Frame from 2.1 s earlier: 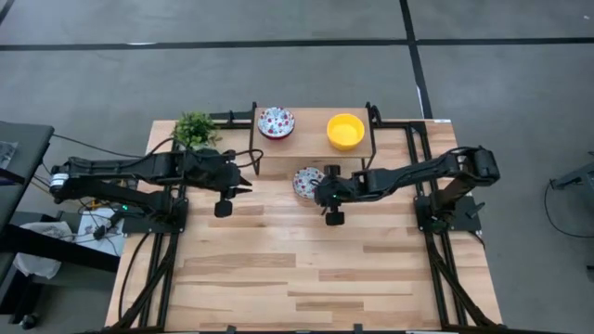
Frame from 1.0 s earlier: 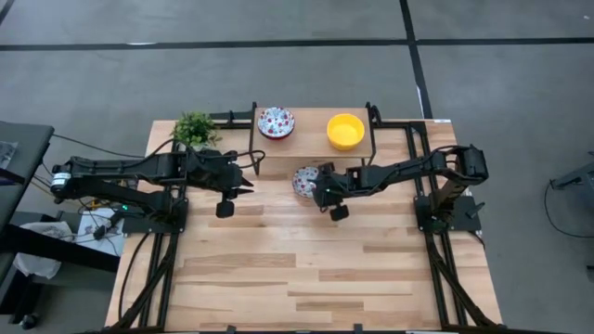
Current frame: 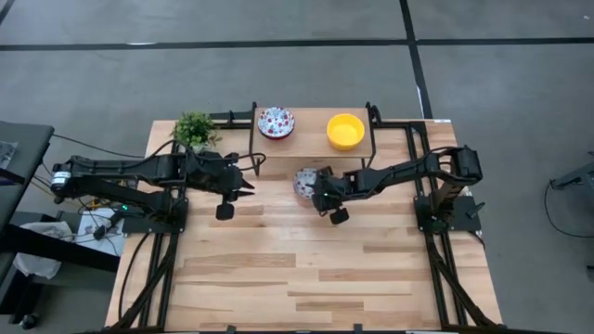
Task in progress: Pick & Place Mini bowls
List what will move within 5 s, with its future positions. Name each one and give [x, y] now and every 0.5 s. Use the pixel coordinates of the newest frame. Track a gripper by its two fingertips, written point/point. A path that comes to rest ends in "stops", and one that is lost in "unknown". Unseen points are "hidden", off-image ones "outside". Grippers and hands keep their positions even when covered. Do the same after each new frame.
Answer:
red bowl with floral interior: [309, 184] [310, 185] [312, 189] [308, 199] [303, 206] [302, 211] [303, 212] [302, 210] [298, 201] [291, 172] [284, 141]
robot's left gripper: [255, 188]/[255, 192] [255, 188]/[255, 193] [257, 189]/[256, 193] [281, 190]/[279, 193] [287, 198]/[285, 201] [292, 206]/[289, 209] [291, 214]/[290, 215] [289, 214]/[289, 214] [288, 209]/[288, 209] [278, 186]/[278, 186] [272, 145]/[272, 145]
robot's right gripper: [320, 200]/[318, 195] [319, 197]/[318, 194] [319, 204]/[319, 204] [317, 214]/[317, 214] [314, 220]/[314, 220] [314, 222]/[314, 222] [312, 222]/[312, 222] [313, 222]/[311, 219] [318, 219]/[314, 209] [329, 202]/[329, 191] [342, 193]/[343, 186]

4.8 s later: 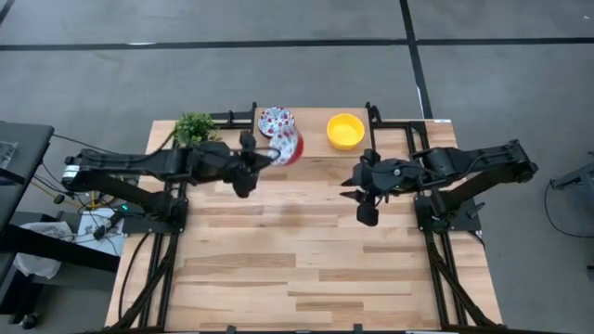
red bowl with floral interior: [286, 147] [282, 132] [277, 116] [276, 113] [277, 116] stops
robot's left gripper: [274, 161]/[274, 161] [270, 127]/[270, 128] [267, 123]/[267, 124] [263, 127]/[263, 127] [264, 129]/[264, 130] [266, 131]/[265, 132] [266, 131]/[266, 133] [264, 125]/[262, 131] [257, 131]/[257, 138] [241, 151]/[241, 157] [227, 171]/[226, 177]
robot's right gripper: [340, 194]/[341, 187] [340, 192]/[341, 185] [342, 198]/[344, 192] [342, 199]/[345, 193] [342, 199]/[344, 193] [342, 199]/[344, 193] [342, 199]/[344, 194] [342, 199]/[344, 193] [331, 195]/[333, 189] [356, 174]/[357, 167] [381, 176]/[382, 170]

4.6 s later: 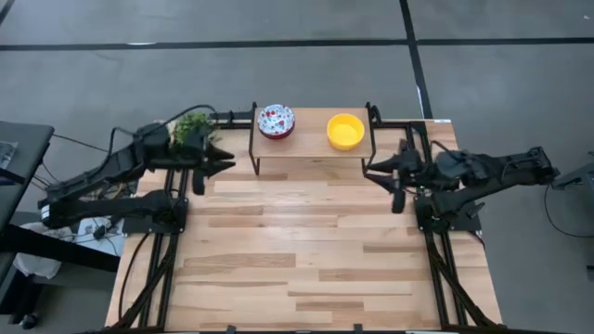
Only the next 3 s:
robot's left gripper: [237, 155]/[237, 161] [226, 174]/[225, 179] [232, 182]/[231, 187] [227, 190]/[226, 196] [231, 198]/[230, 203] stops
robot's right gripper: [362, 174]/[363, 167] [384, 175]/[385, 169] [386, 185]/[386, 180] [385, 194]/[384, 188] [374, 204]/[373, 199] stops

